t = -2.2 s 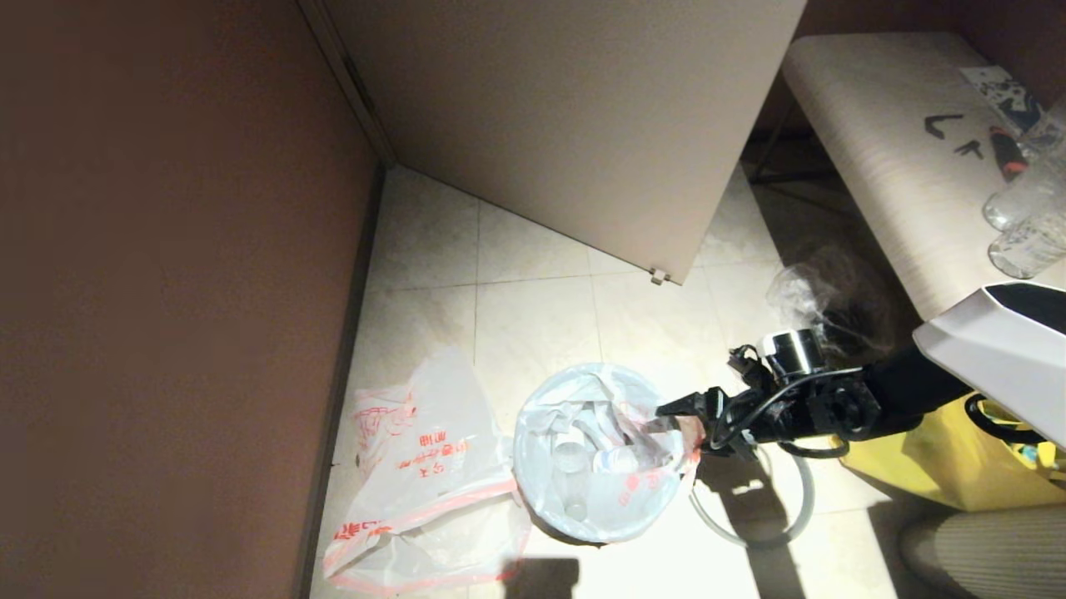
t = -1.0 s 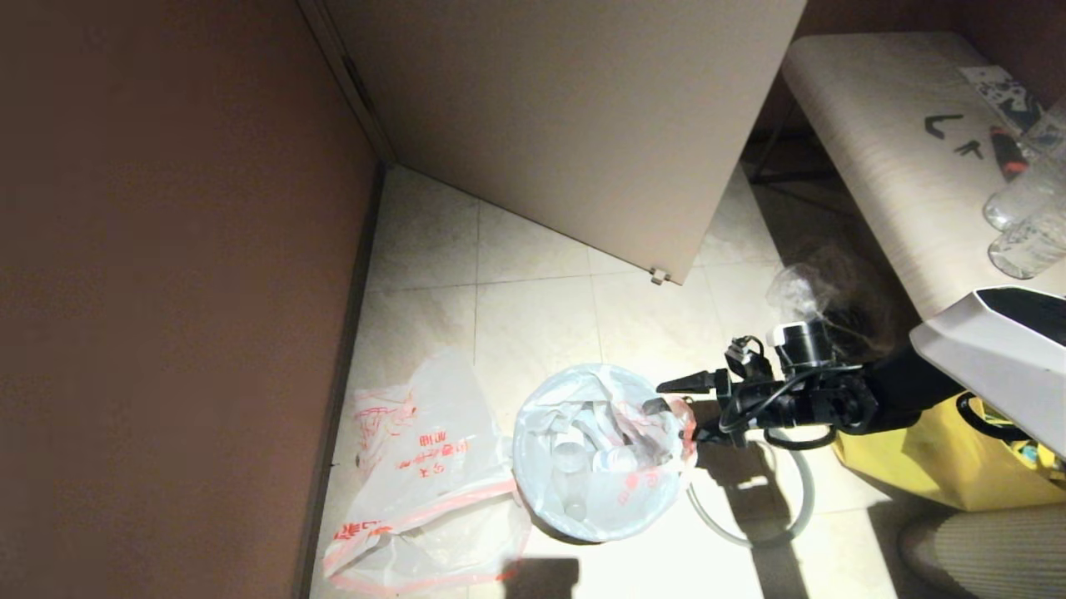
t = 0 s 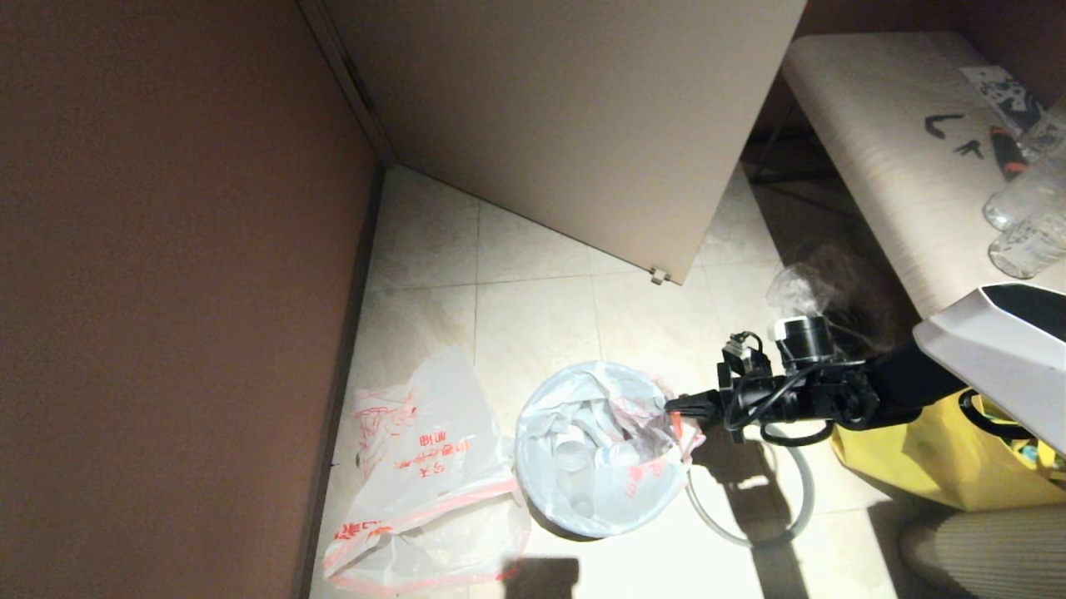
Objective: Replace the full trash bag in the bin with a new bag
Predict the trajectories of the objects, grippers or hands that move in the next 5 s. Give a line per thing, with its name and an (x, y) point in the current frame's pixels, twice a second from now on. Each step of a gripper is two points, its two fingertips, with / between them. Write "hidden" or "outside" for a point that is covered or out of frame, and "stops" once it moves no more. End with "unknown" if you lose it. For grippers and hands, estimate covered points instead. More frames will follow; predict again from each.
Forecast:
robot's left gripper: outside outside outside outside outside outside outside outside outside outside (66, 494)/(68, 496)
robot's right gripper: (666, 407)/(667, 408) (671, 406)/(671, 407) (670, 401)/(671, 402) (673, 404)/(673, 405) (670, 395)/(676, 412) (659, 386)/(673, 422) (650, 368)/(667, 409) (655, 388)/(658, 396) stops

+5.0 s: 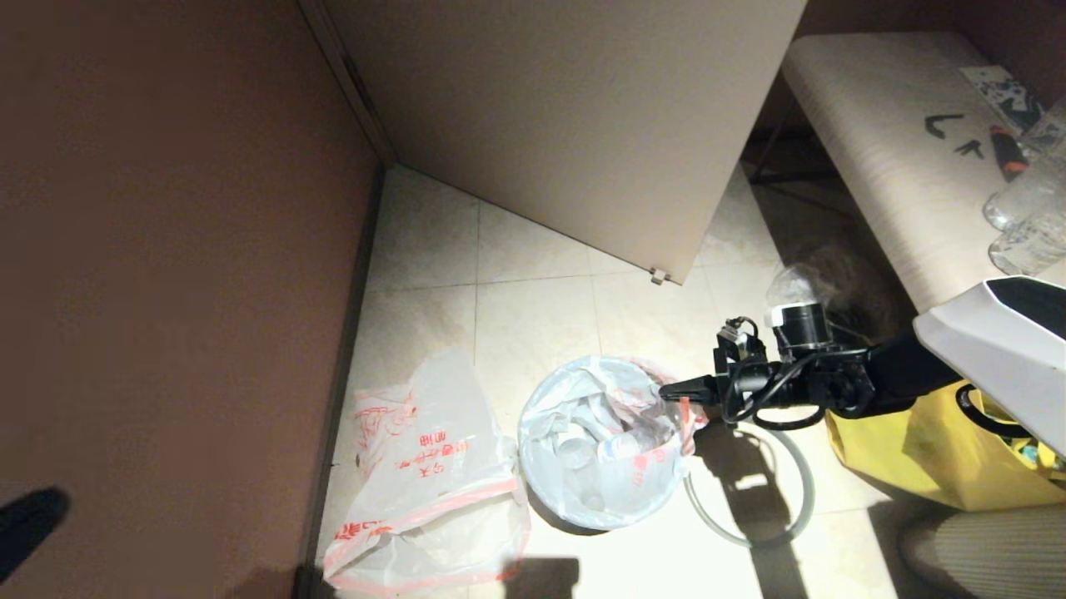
full white trash bag: (608, 441) (608, 441) (608, 441) (608, 442) (616, 454) (620, 454) (628, 443) (623, 424) (623, 414) stops
black round bin: (603, 446) (603, 446) (603, 446) (603, 447) (608, 457) (612, 457) (618, 448) (615, 430) (615, 421) (618, 422) (623, 423)
robot's left gripper: (66, 494)/(68, 496) (395, 424)/(397, 425) (478, 433)/(509, 445) (500, 431)/(543, 445) (527, 444)/(529, 444) (531, 437)/(533, 438) (541, 429)/(543, 430) (534, 409)/(536, 410) (535, 402)/(537, 402) (529, 403)/(531, 404) (521, 396)/(522, 397)
robot's right gripper: (660, 392)/(661, 393) (660, 392)/(661, 393) (661, 392)/(661, 392) (662, 391)/(662, 392) (664, 390)/(664, 391) (665, 386)/(666, 387) (669, 383)/(669, 384) (672, 376)/(672, 377) (664, 372)/(664, 373) (661, 362)/(661, 363) (653, 360)/(654, 361)

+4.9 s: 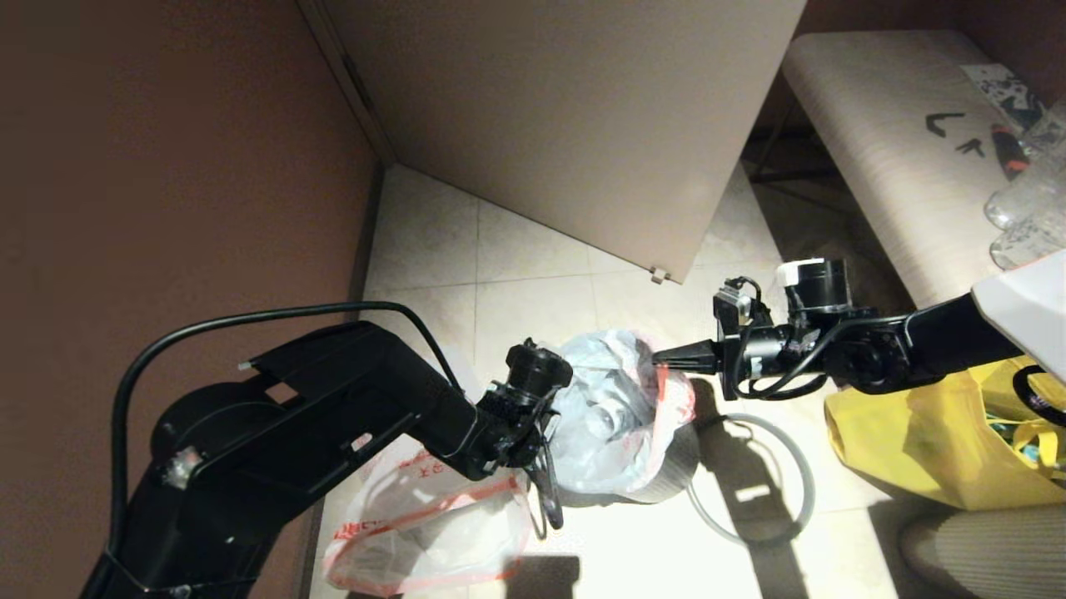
full white trash bag: (616, 413) (643, 419) (662, 416) (670, 409) (676, 408) (690, 426) (703, 444) (663, 416) (643, 404) stops
black round bin: (621, 423) (637, 424) (655, 422) (664, 414) (670, 413) (678, 430) (685, 446) (650, 420) (633, 409) stops
robot's left gripper: (521, 401)/(522, 401) (524, 384)/(525, 385) (547, 391)/(548, 391) (555, 388)/(583, 394) (577, 394)/(624, 408) (605, 414)/(613, 416) (604, 405)/(611, 406) (570, 381)/(576, 382) (554, 383)/(561, 384) stops
robot's right gripper: (652, 359)/(652, 360) (671, 365)/(671, 366) (701, 375)/(701, 376) (710, 375)/(710, 376) (722, 373)/(723, 374) (726, 370)/(726, 370) (728, 364)/(728, 365) (731, 355)/(732, 362) (734, 361)/(745, 394) (745, 365)/(759, 408) (725, 348)/(739, 392)

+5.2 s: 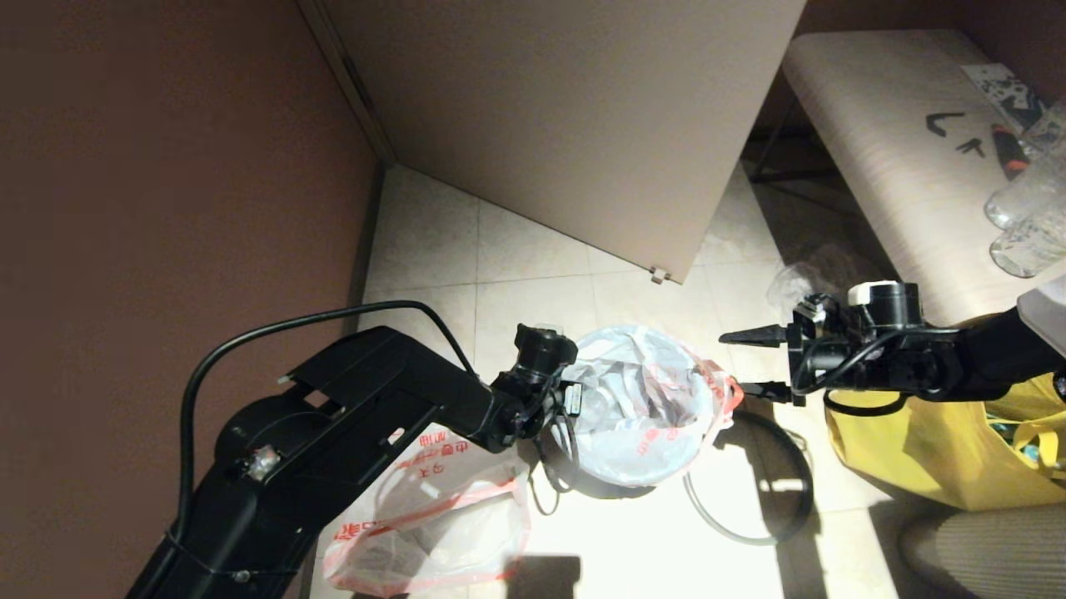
full white trash bag: (643, 404) (643, 404) (643, 404) (642, 403) (640, 401) (638, 400) (639, 396) (644, 390) (646, 382) (642, 375) (656, 348)
robot's left gripper: (553, 387)/(559, 388) (556, 388)/(562, 389) (558, 391)/(564, 392) (562, 385)/(568, 386) (565, 380)/(571, 382) (565, 382)/(571, 384) (563, 383)/(569, 385) (563, 383)/(569, 385) (554, 374)/(577, 382) (525, 367)/(574, 381) (490, 423)/(496, 424)
robot's right gripper: (719, 340)/(733, 386) (697, 348)/(712, 393) (681, 363)/(690, 389) (685, 377)/(685, 378) (668, 359)/(668, 360) (661, 343)/(661, 344) (655, 324)/(655, 326) (661, 304)/(661, 306) (672, 300)/(672, 301) (676, 293)/(676, 294) (703, 228)/(703, 230)

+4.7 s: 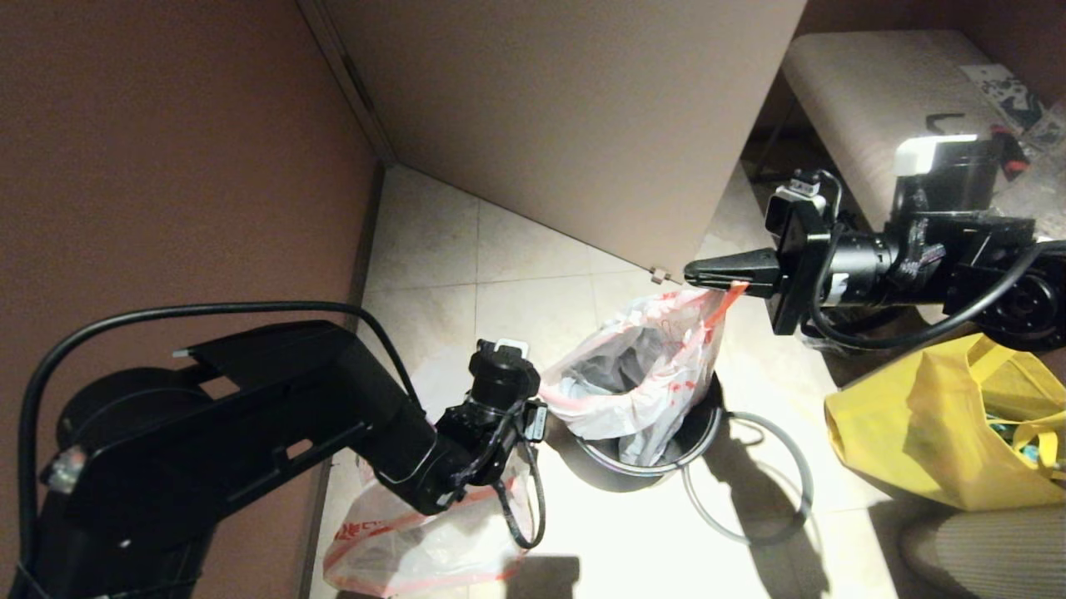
full white trash bag: (640, 371) (671, 329) (703, 286) (764, 241) (825, 195) (818, 248) (757, 306) (738, 319) stops
robot's left gripper: (495, 394)/(534, 402) (496, 438)/(497, 438) (503, 455)/(504, 455) stops
robot's right gripper: (683, 269)/(683, 270) (734, 171)/(733, 173) (792, 12)/(792, 15) outside outside outside (818, 196)/(819, 196) (803, 265)/(815, 264) (802, 319)/(852, 318) (882, 389)/(883, 389) (960, 386)/(963, 386)

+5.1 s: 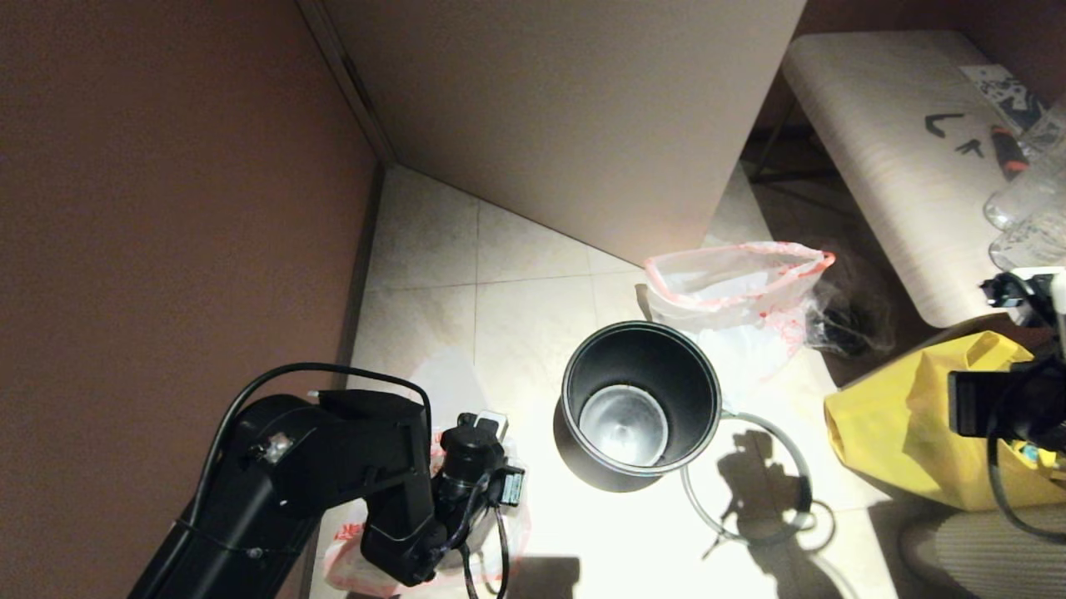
robot's left gripper: (503, 460)/(504, 460) (503, 460)/(505, 461) (504, 460)/(505, 461) (504, 460)/(506, 460) (502, 466)/(503, 466) outside outside (502, 463)/(503, 463) (505, 456)/(506, 456) (497, 441)/(498, 441) (459, 435)/(460, 435)
robot's right gripper: (974, 386)/(976, 386) outside outside outside outside outside stops

